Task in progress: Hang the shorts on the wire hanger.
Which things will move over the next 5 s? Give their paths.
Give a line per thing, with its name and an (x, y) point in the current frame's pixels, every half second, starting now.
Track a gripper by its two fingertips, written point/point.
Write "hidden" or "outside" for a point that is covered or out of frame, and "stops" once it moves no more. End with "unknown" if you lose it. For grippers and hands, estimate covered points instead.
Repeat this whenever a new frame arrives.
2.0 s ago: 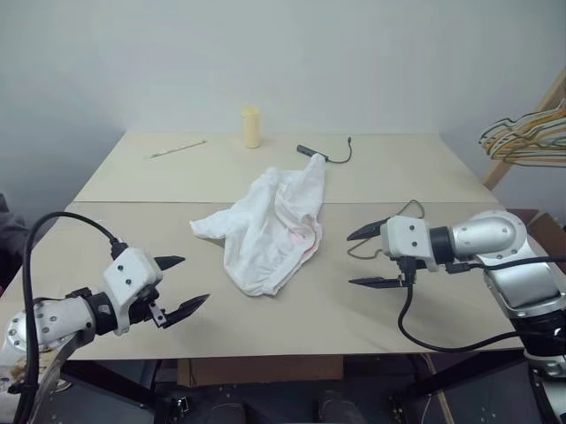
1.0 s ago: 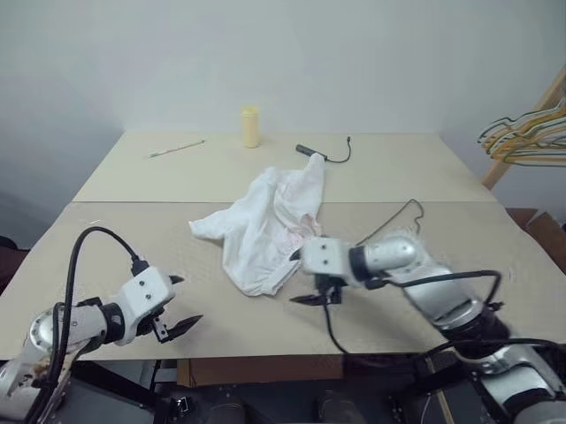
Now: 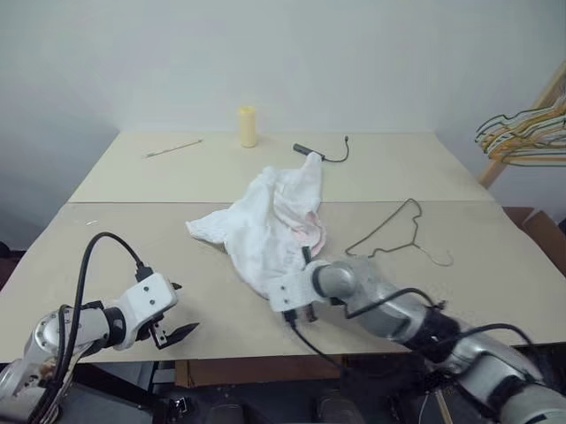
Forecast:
white shorts: (270, 227) (281, 237) (288, 240) (289, 240) (269, 242) (249, 275) (258, 87) (249, 192) (229, 269) (232, 276) (223, 284)
green wire hanger: (398, 235) (390, 232) (390, 233) (390, 233) (375, 230) (376, 231) (378, 224) (354, 218) (364, 228) (378, 231) (373, 231)
left gripper: (182, 286)/(199, 323) (189, 256)/(203, 291) (203, 237)/(211, 268) (210, 262)/(211, 268) (185, 285)/(185, 290) (152, 338)/(152, 344) (146, 15)/(149, 19) (144, 160)/(145, 165) (125, 350)/(125, 355) (133, 359)/(133, 367) (103, 303)/(105, 354)
right gripper: (276, 288)/(276, 293) (332, 279)/(335, 285) (347, 280)/(350, 285) (345, 276)/(348, 283) (342, 274)/(345, 280) (336, 294)/(339, 300) (364, 13)/(365, 19) (322, 204)/(322, 210) (308, 284)/(311, 290) (317, 296)/(324, 307) (335, 225)/(333, 266)

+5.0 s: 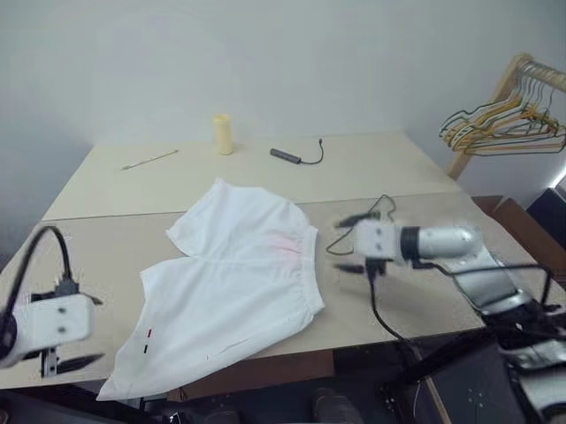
white shorts: (223, 284) (218, 285) (213, 288) (207, 292) (204, 293) stops
green wire hanger: (373, 231) (372, 227) (394, 237) (388, 234) (385, 233) (382, 232) (362, 221) (283, 158) (259, 157) (255, 157) (252, 155)
left gripper: (103, 303)/(105, 354) (176, 254)/(187, 299) (179, 256)/(187, 301) (194, 255)/(202, 300) (206, 254)/(214, 299) (210, 254)/(218, 299) (219, 217)/(242, 254) (247, 163)/(252, 162) (248, 158)/(253, 159) stops
right gripper: (335, 225)/(333, 266) (347, 232)/(341, 246) (388, 250)/(383, 264) (367, 240)/(351, 245) (365, 247)/(352, 249) (369, 258)/(362, 260) (363, 256)/(357, 259) (301, 207)/(299, 211) (288, 213)/(286, 216) (291, 211)/(281, 226) (298, 206)/(276, 241)

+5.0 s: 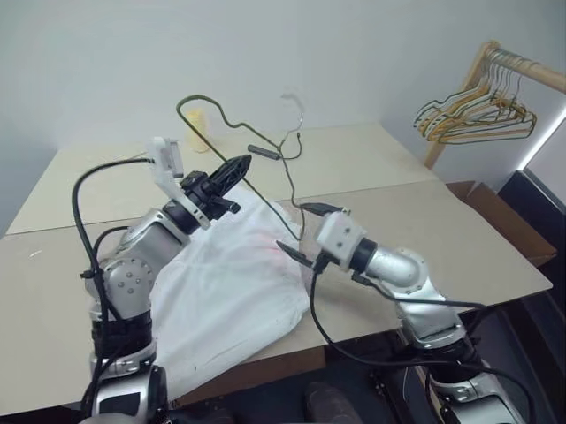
white shorts: (202, 294) (203, 293) (203, 293) (203, 293) (203, 293) (204, 292) (204, 292) (205, 292) (209, 291) (210, 291) (214, 288)
green wire hanger: (252, 155) (217, 120) (232, 128) (237, 131) (241, 129) (322, 183) (347, 229) (366, 265) (356, 266) (335, 256) (322, 241)
left gripper: (249, 155)/(252, 156) (193, 117)/(196, 121) (207, 129)/(210, 132) (213, 132)/(217, 135) (230, 147)/(233, 164) (231, 238)/(244, 272) (233, 255)/(243, 292) (234, 269)/(241, 308) (233, 269)/(241, 308) (233, 270)/(241, 309) (225, 240)/(237, 282)
right gripper: (298, 206)/(276, 241) (321, 246)/(320, 270) (300, 230)/(300, 252) (298, 235)/(296, 244) (295, 238)/(293, 243) (349, 267)/(348, 271) (375, 299)/(374, 304) (392, 323)/(391, 328) (387, 327)/(386, 331) (373, 312)/(372, 316) (361, 296)/(361, 300)

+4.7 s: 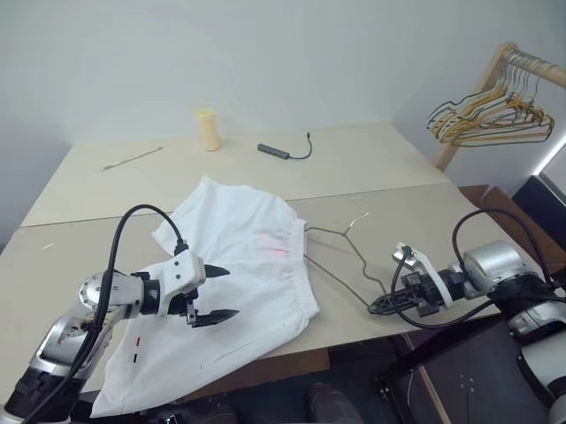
white shorts: (211, 290) (215, 287) (219, 283) (221, 283) (217, 292) (215, 296) (213, 298) (209, 298) (207, 298) (216, 297) (233, 294)
green wire hanger: (329, 253) (317, 233) (304, 213) (289, 201) (269, 217) (261, 225) (257, 222) (252, 213) (250, 206) (249, 208) (244, 214)
left gripper: (231, 273)/(240, 311) (222, 218)/(235, 262) (212, 164)/(230, 213) (208, 132)/(222, 185) (221, 182)/(218, 222) (227, 206)/(226, 227) (219, 210)/(225, 222) (216, 202)/(221, 214) (214, 198)/(219, 208) (211, 199)/(217, 210) (205, 204)/(211, 216)
right gripper: (368, 307)/(368, 311) (357, 289)/(357, 293) (345, 271)/(345, 274) (333, 257)/(333, 260) (323, 260)/(323, 264) (320, 262)/(319, 266) (318, 262)/(314, 270) (312, 266)/(302, 281) (304, 271)/(295, 284) (305, 268)/(304, 272) (322, 252)/(321, 256)

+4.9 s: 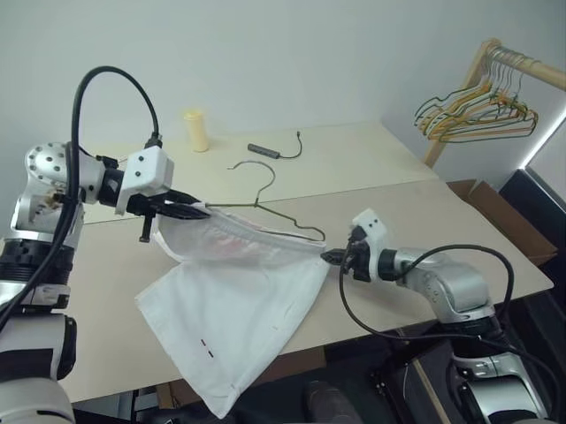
white shorts: (232, 294) (239, 291) (245, 289) (253, 277) (258, 276) (260, 282) (261, 284) (262, 287) (302, 271) (369, 244) (437, 226)
green wire hanger: (245, 214) (243, 214) (240, 215) (242, 211) (247, 209) (249, 213) (251, 216) (255, 217) (319, 209) (423, 197) (518, 185)
left gripper: (205, 204)/(211, 216) (203, 205)/(209, 216) (200, 206)/(206, 216) (200, 201)/(206, 211) (205, 198)/(211, 209) (207, 201)/(213, 213) (210, 199)/(213, 217) (214, 194)/(214, 222) (213, 179)/(219, 220) (214, 169)/(228, 212) (214, 159)/(233, 203)
right gripper: (321, 254)/(320, 257) (327, 246)/(326, 250) (332, 239)/(331, 243) (322, 209)/(320, 213) (310, 201)/(307, 208) (304, 210)/(298, 227) (306, 217)/(296, 237) (311, 225)/(298, 240) (361, 216)/(348, 229) (438, 203)/(428, 210) (521, 181)/(512, 186)

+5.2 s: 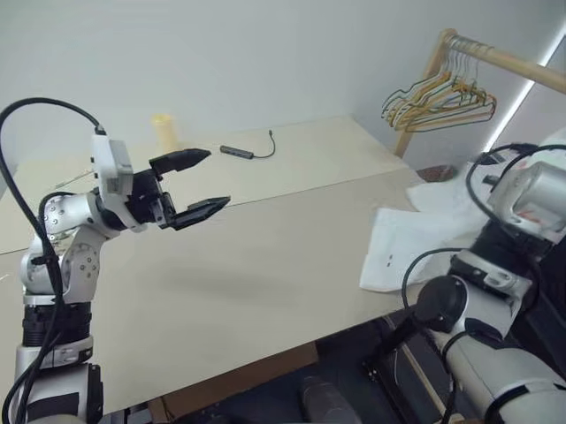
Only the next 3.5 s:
white shorts: (464, 224) (491, 221) (495, 220) (492, 224) (492, 224) (492, 223) (508, 249) (529, 279)
left gripper: (211, 153)/(231, 198) (210, 140)/(233, 185) (210, 142)/(233, 186) (212, 145)/(233, 192) (212, 145)/(233, 193) (197, 161)/(221, 204) (190, 217)/(215, 250) (183, 268)/(210, 293)
right gripper: (562, 163)/(554, 169) outside outside outside outside (438, 97)/(398, 110) (385, 164)/(357, 186) (329, 233)/(314, 264)

